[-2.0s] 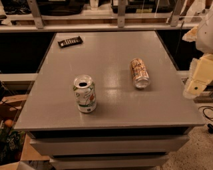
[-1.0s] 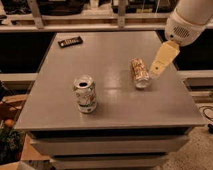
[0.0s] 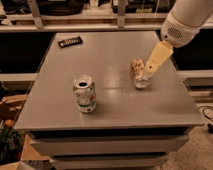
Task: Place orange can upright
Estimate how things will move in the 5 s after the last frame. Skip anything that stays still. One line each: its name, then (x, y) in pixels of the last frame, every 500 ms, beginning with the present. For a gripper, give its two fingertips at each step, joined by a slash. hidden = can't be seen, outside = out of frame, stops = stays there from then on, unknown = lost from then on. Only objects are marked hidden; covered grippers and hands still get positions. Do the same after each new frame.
orange can: (140, 73) (140, 73) (140, 73) (140, 73) (140, 73) (139, 74) (137, 74) (135, 72) (135, 67) (133, 61) (129, 58)
robot gripper: (146, 74)/(171, 39) (131, 72)/(167, 48) (121, 69)/(164, 55) (115, 69)/(161, 60) (113, 69)/(156, 63) (118, 70)/(149, 66) (124, 70)/(144, 67) (121, 67)/(142, 64) (119, 60)/(139, 57) (118, 55)/(135, 50) (115, 52)/(127, 45)

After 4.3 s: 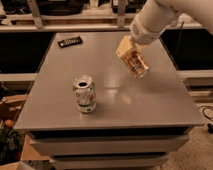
orange can: (134, 62) (131, 59) (127, 56) (124, 55) (121, 58) (119, 61) (118, 63) (118, 65) (118, 66) (118, 67) (118, 68)
robot gripper: (118, 55)/(137, 51) (116, 53)/(129, 47) (114, 50)/(121, 42) (112, 50)/(116, 39) (112, 57)/(116, 41) (112, 63)/(115, 44) (112, 66)/(115, 46) (112, 67)/(115, 48) (112, 68)/(115, 50) (113, 68)/(115, 51) (113, 68)/(115, 52)

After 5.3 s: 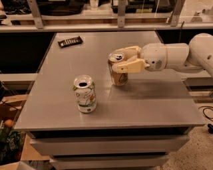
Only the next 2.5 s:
robot gripper: (113, 68)/(116, 52) (114, 67)/(116, 52) (114, 66)/(117, 51) (121, 74)/(121, 47) (124, 76)/(122, 46) (129, 73)/(128, 43)

